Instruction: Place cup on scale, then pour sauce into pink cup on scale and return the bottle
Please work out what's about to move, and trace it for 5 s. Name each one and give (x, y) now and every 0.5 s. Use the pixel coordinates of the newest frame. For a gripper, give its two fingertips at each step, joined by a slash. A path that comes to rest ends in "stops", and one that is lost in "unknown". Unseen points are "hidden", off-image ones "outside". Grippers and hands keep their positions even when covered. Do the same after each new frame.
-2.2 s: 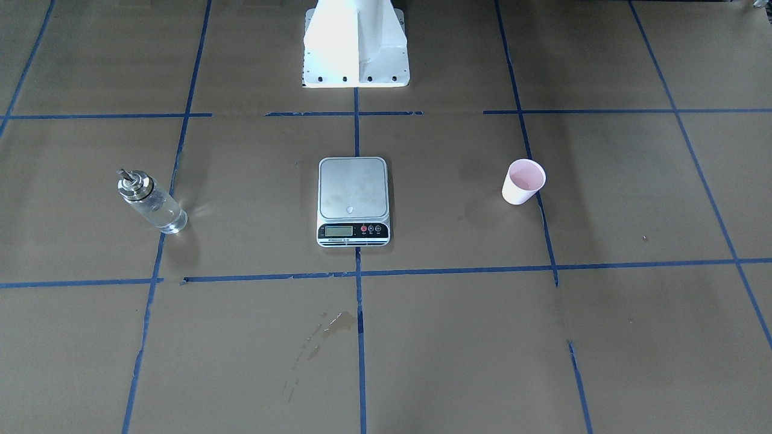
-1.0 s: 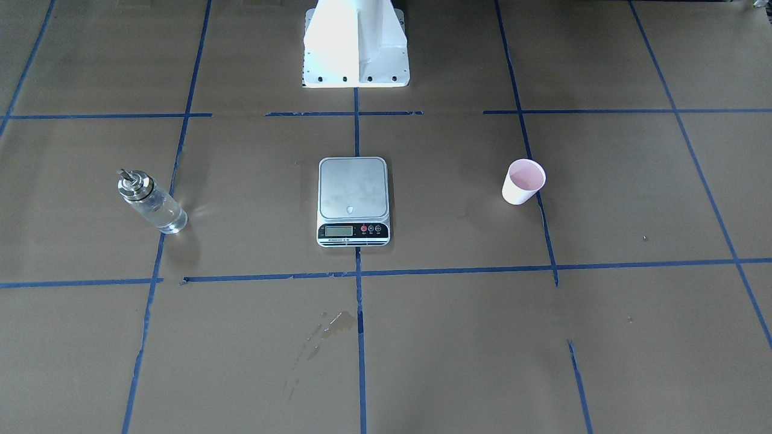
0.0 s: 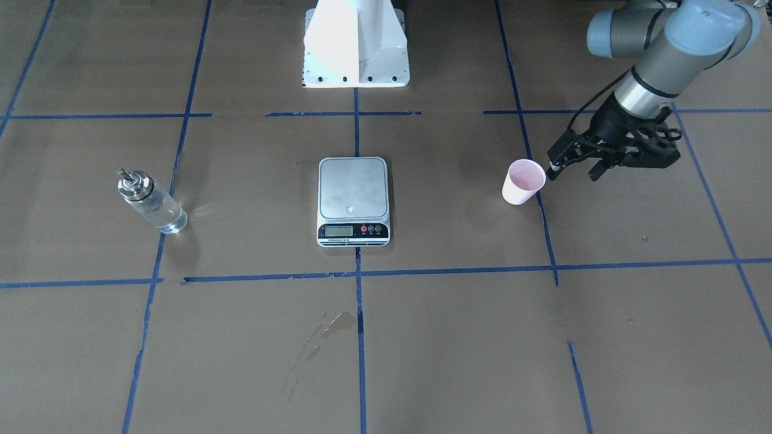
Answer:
pink cup: (522, 182) (522, 182) (522, 182) (522, 182) (521, 178) (478, 173) (406, 168) (372, 170) (350, 171) stops
robot's left gripper: (592, 178)/(553, 177) (568, 171)/(531, 174) (561, 170)/(526, 173) (552, 173)/(529, 175) (536, 171)/(535, 172) (493, 160)/(491, 161) (394, 160)/(393, 160) (366, 162)/(365, 162) (366, 162)/(365, 162) (372, 160)/(362, 164) (380, 135)/(342, 145)

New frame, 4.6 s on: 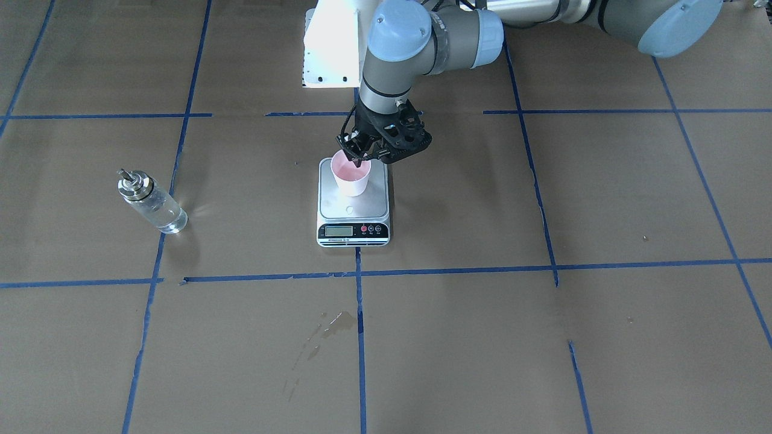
robot's left gripper: (373, 158)/(360, 163) (381, 132)/(341, 144) (406, 142)/(363, 151) (449, 156)/(405, 162) (507, 165)/(460, 168) (620, 182)/(569, 179) (733, 189)/(674, 180) (748, 196)/(689, 186) (749, 196)/(690, 187) (752, 196)/(693, 186) (756, 196)/(696, 186)
robot's right gripper: outside outside outside (82, 83)/(34, 80) (138, 105)/(92, 101) (156, 134)/(111, 129) (172, 164)/(127, 158) (179, 183)/(133, 177) (184, 191)/(139, 184) (182, 196)/(135, 189) (177, 205)/(131, 197)

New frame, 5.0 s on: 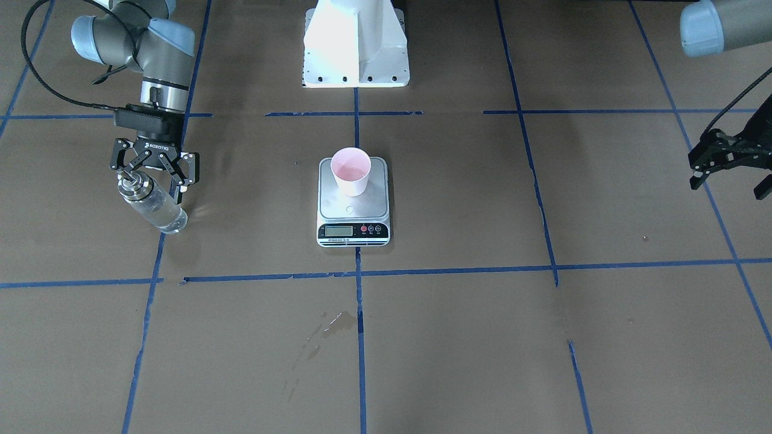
clear glass bottle with metal spout: (153, 203) (152, 203) (152, 203) (173, 188) (196, 175) (227, 169) (248, 167) (256, 168) (264, 169) (265, 174) (265, 176)
robot's left gripper: (756, 196)/(696, 186) (756, 195)/(697, 186) (756, 195)/(696, 186) (757, 194)/(697, 185) (760, 193)/(700, 184) outside/(752, 172) outside outside outside outside outside
robot's right gripper: (177, 204)/(130, 196) (175, 210)/(128, 201) (175, 211)/(140, 206) (195, 196)/(158, 195) (218, 183)/(180, 186) (249, 175)/(215, 177) (267, 177)/(238, 176) (273, 174)/(254, 171) (266, 176)/(257, 172) (264, 182)/(260, 177) (259, 185)/(261, 180)

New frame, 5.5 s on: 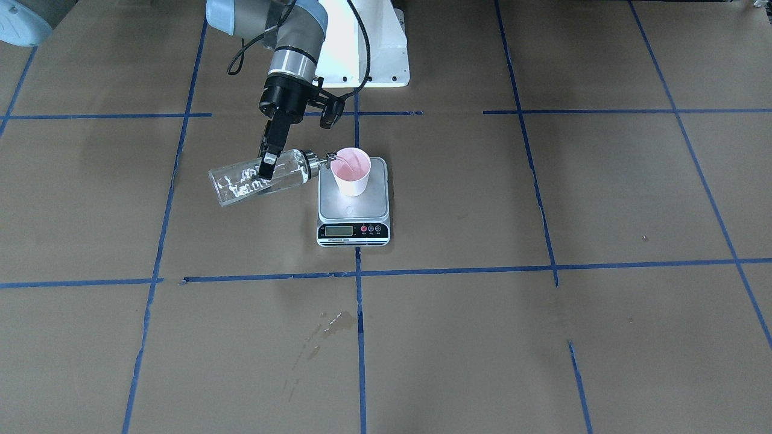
clear glass bottle with metal spout: (265, 176) (271, 176) (270, 173) (268, 170) (244, 171) (210, 174) (176, 177) (164, 182) (156, 186) stops
robot's right gripper: (261, 184)/(265, 178) (269, 185)/(264, 177) (277, 183)/(265, 176) (282, 180)/(262, 177) (263, 176)/(234, 177) (243, 182)/(209, 187) (201, 185)/(166, 189) (181, 186)/(147, 190) (177, 193)/(144, 196) stops

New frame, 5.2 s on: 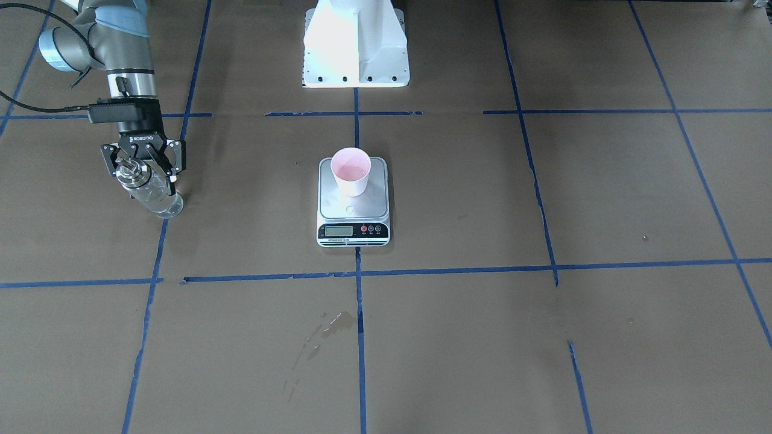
robot's right gripper: (171, 195)/(138, 197) (177, 191)/(132, 194) (177, 181)/(132, 186) (178, 155)/(134, 159) (172, 116)/(124, 117) (153, 90)/(101, 87) (123, 90)/(60, 90) (27, 111)/outside outside outside outside

